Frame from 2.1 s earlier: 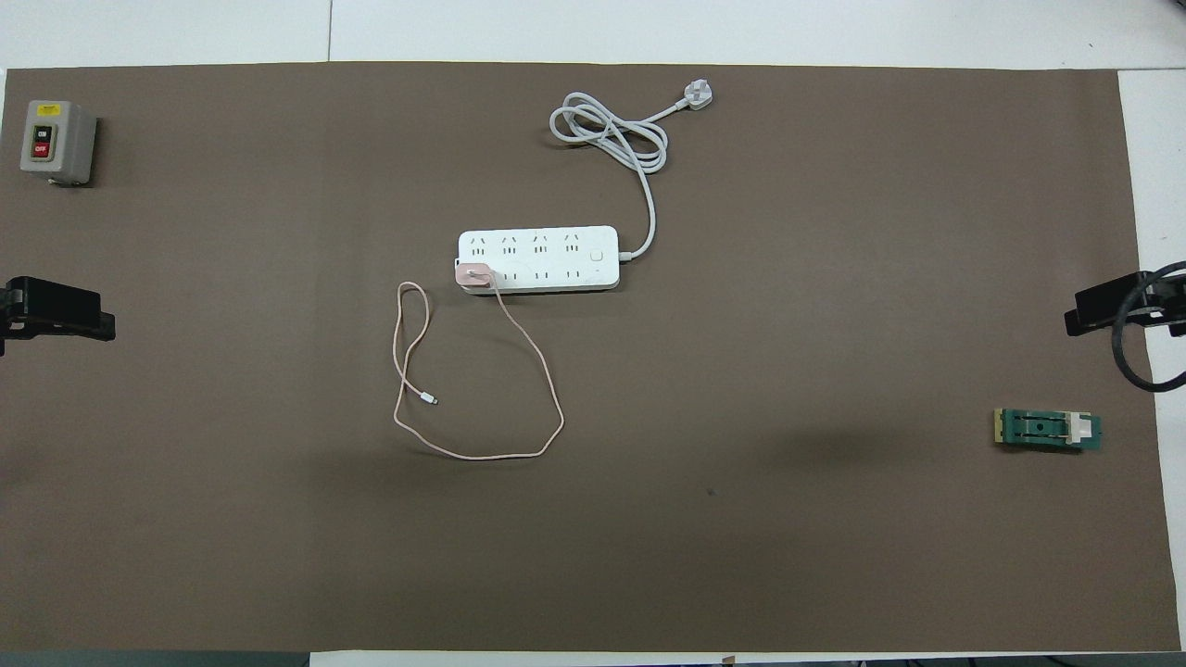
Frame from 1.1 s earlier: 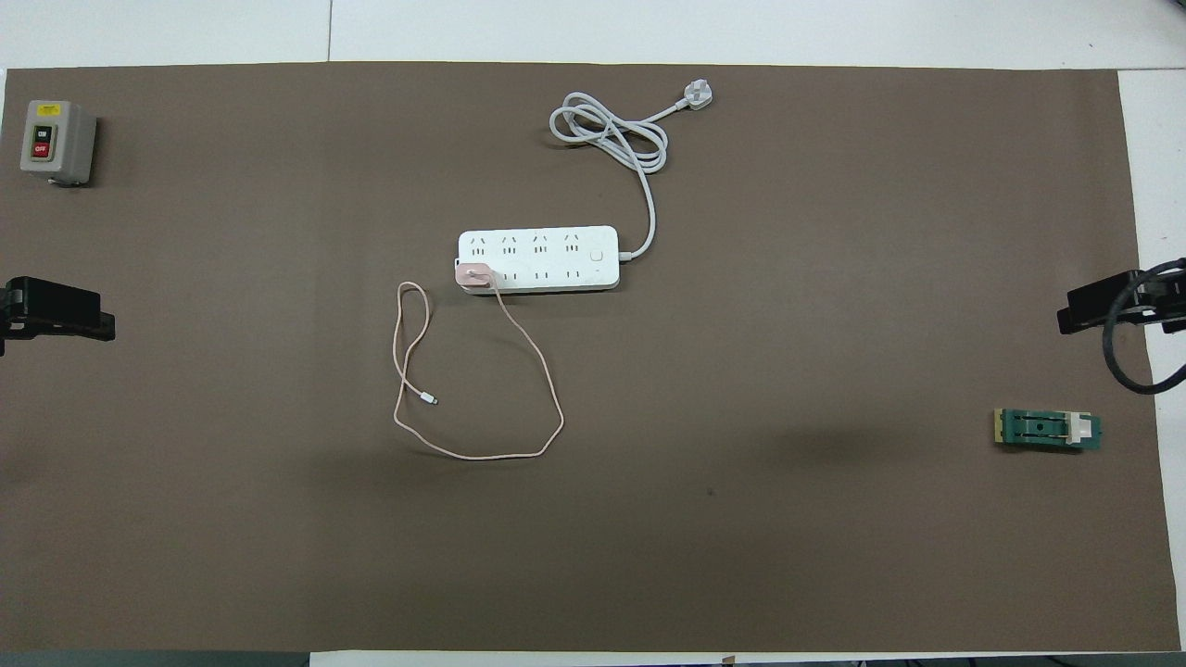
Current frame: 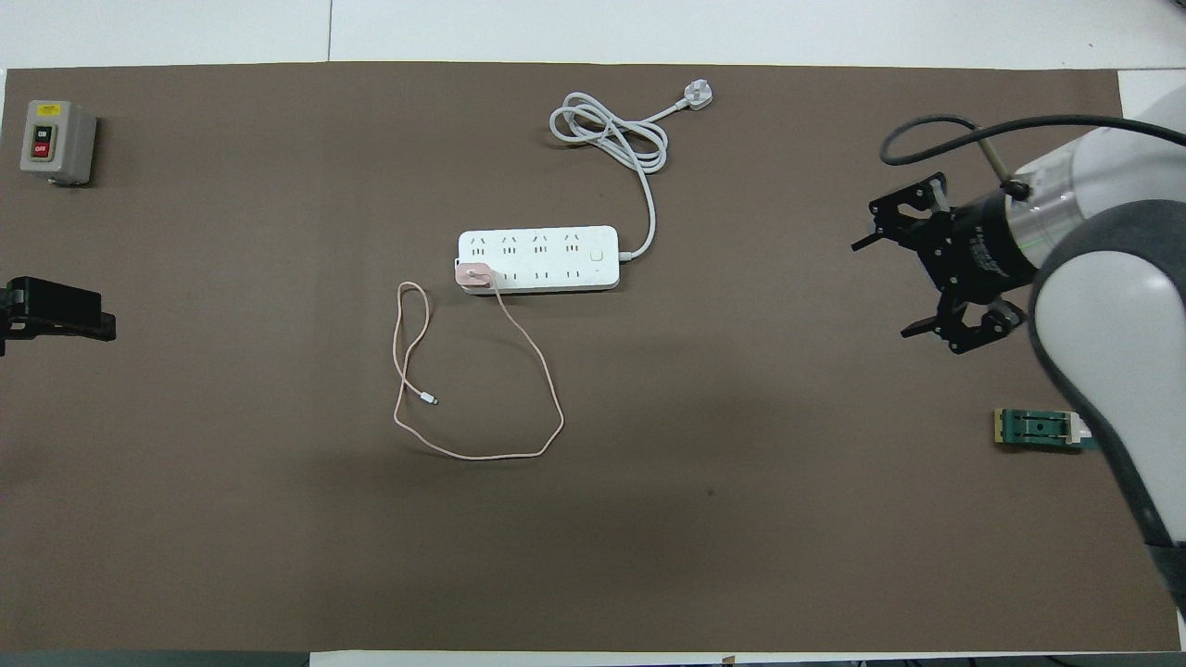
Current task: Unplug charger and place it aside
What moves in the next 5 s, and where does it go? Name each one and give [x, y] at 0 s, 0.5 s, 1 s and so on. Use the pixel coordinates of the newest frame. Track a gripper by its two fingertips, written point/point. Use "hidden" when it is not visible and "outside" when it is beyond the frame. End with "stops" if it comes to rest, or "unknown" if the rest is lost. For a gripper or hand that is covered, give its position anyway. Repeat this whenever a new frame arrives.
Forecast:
robot's left gripper: [102, 327]/outside [111, 321]/[8, 348] [166, 274]/[88, 345] [269, 256]/[235, 342] [337, 220]/[322, 298] [357, 195]/[353, 268] [399, 178]/[400, 248] [429, 189]/[431, 257] [448, 214]/[449, 280] [468, 229]/[469, 295] [466, 239]/[467, 303]
robot's right gripper: [903, 325]/[857, 247] [748, 306]/[722, 229] [667, 283]/[660, 210] [615, 286]/[612, 218] [614, 290]/[600, 226] [600, 286]/[587, 224] stops

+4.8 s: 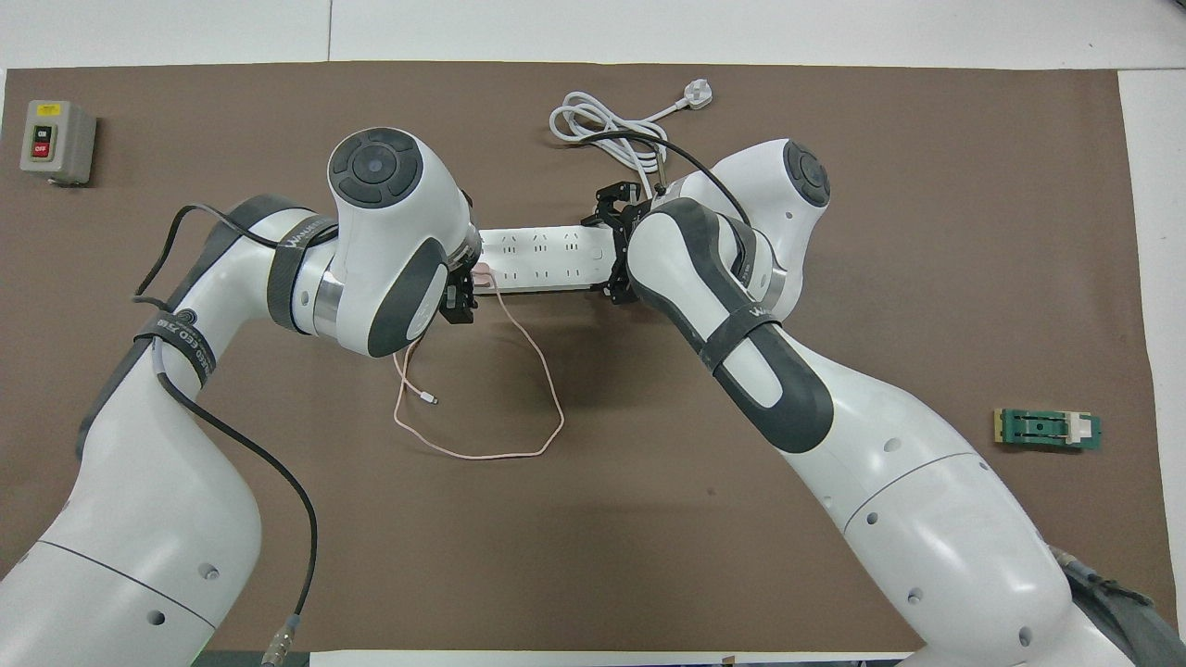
pink charger with cable: [474, 274] [474, 274] [474, 274] hidden hidden [424, 258] [353, 245] [257, 281] [195, 352] [207, 413] [232, 422]
robot's left gripper: [467, 235]/[468, 300] [467, 245]/[470, 298] [477, 256]/[480, 288] [477, 262]/[479, 284] [476, 261]/[478, 282] [440, 253]/[441, 277] [366, 234]/[357, 258] [268, 282]/[245, 298] [206, 353]/[180, 362] [211, 419]/[188, 423] [239, 427]/[217, 431]
robot's right gripper: [596, 283]/[587, 225] [596, 283]/[587, 225] [596, 283]/[587, 225] [596, 283]/[587, 225] [596, 283]/[587, 225] [596, 283]/[587, 225] [596, 283]/[587, 225] [596, 283]/[587, 221] [596, 283]/[587, 221] [597, 282]/[587, 220] [624, 258]/[616, 192]

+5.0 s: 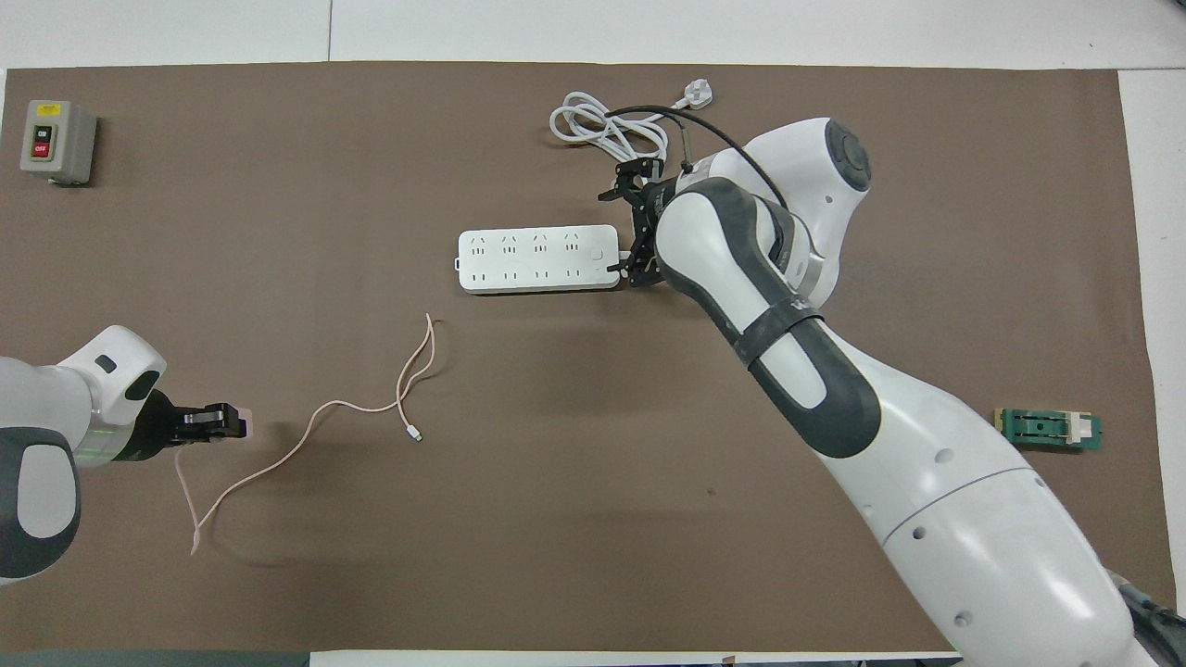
pink charger with cable: [232, 422] [239, 418] [246, 415] [244, 413] [235, 412] [216, 418] [204, 408] stops
robot's left gripper: [238, 426]/[216, 431] [242, 420]/[221, 423] [252, 418]/[232, 420] [249, 416]/[229, 418] [252, 411]/[206, 415] [238, 403]/[182, 408] [184, 373]/[120, 380] [114, 334]/[36, 352] [37, 328]/outside [52, 318]/outside [74, 315]/outside
robot's right gripper: [616, 263]/[608, 198] [672, 253]/[658, 181] [731, 267]/[709, 197] [876, 270]/[820, 219] [988, 262]/[908, 242] [1100, 267]/[1010, 268] [1136, 295]/[1045, 311] [1132, 308]/[1042, 325] [1136, 289]/[1045, 306] [1159, 286]/[1067, 303] [1176, 279]/[1082, 294]

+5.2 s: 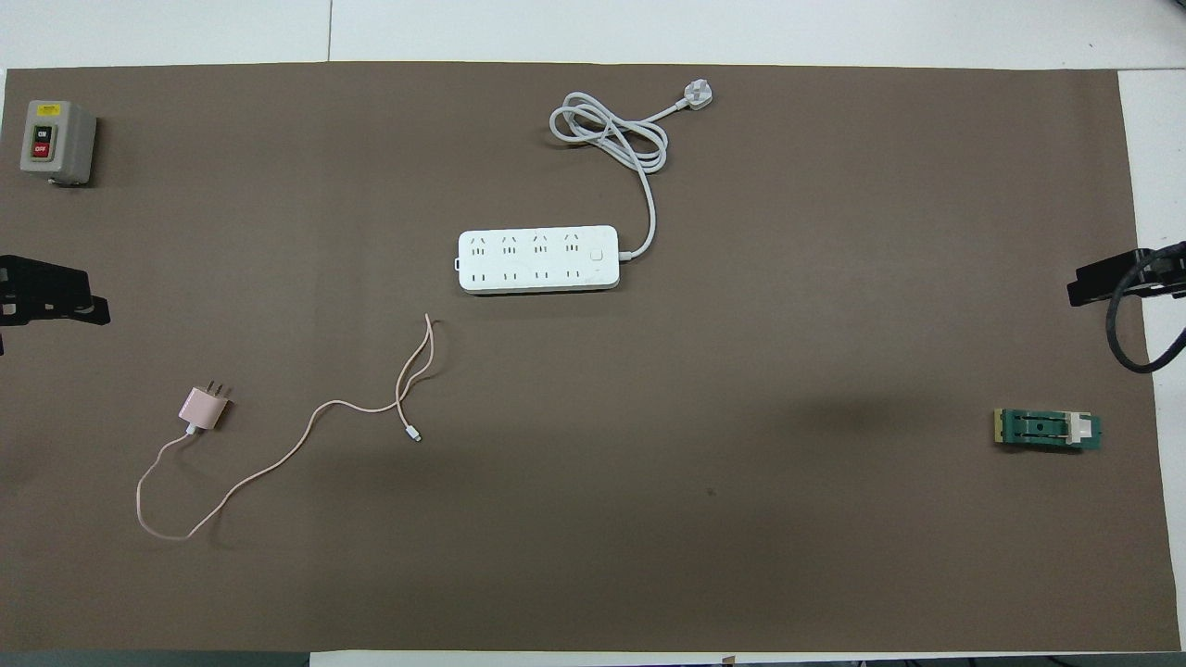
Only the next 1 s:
robot's left gripper: [92, 312]/outside [121, 310]/[18, 334] [136, 319]/[32, 337]

